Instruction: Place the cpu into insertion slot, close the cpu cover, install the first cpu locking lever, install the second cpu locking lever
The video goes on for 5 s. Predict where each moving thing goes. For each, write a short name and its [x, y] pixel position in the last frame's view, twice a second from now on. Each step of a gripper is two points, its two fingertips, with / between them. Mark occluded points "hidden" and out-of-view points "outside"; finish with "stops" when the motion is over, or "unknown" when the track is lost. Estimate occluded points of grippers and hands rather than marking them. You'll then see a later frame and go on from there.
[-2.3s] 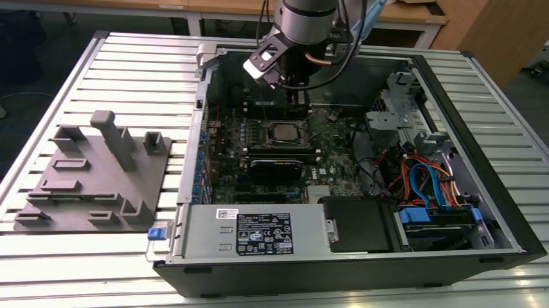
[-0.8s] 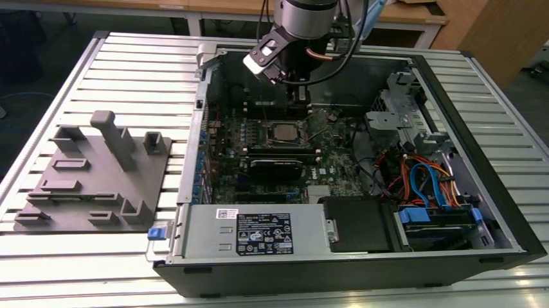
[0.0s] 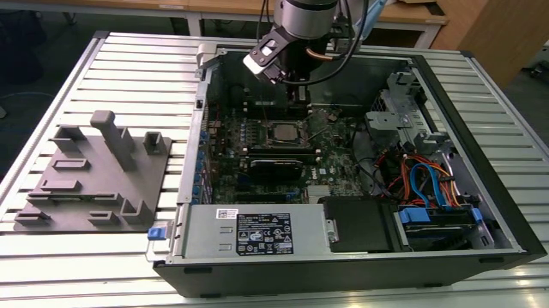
gripper: [290, 118]/[290, 117] [292, 118]/[292, 118] [292, 117]/[292, 117] [293, 115]/[293, 115] [294, 113]/[294, 113] [294, 113]/[294, 113] [294, 113]/[294, 113] [295, 113]/[295, 113] [297, 113]/[297, 113] [303, 113]/[303, 113] [306, 113]/[306, 113]

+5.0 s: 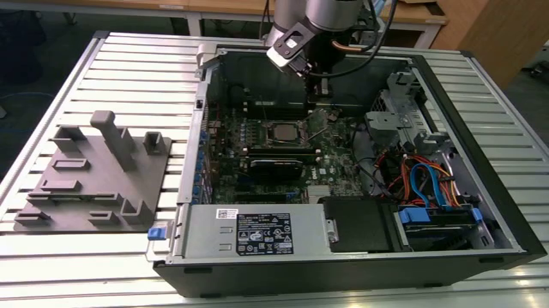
gripper: [306, 113]/[306, 113] [307, 113]/[307, 113] [307, 113]/[307, 113] [308, 113]/[308, 113] [311, 114]/[311, 114] [314, 114]/[314, 114] [315, 114]/[315, 114] [315, 114]/[315, 114] [317, 115]/[317, 115] stops

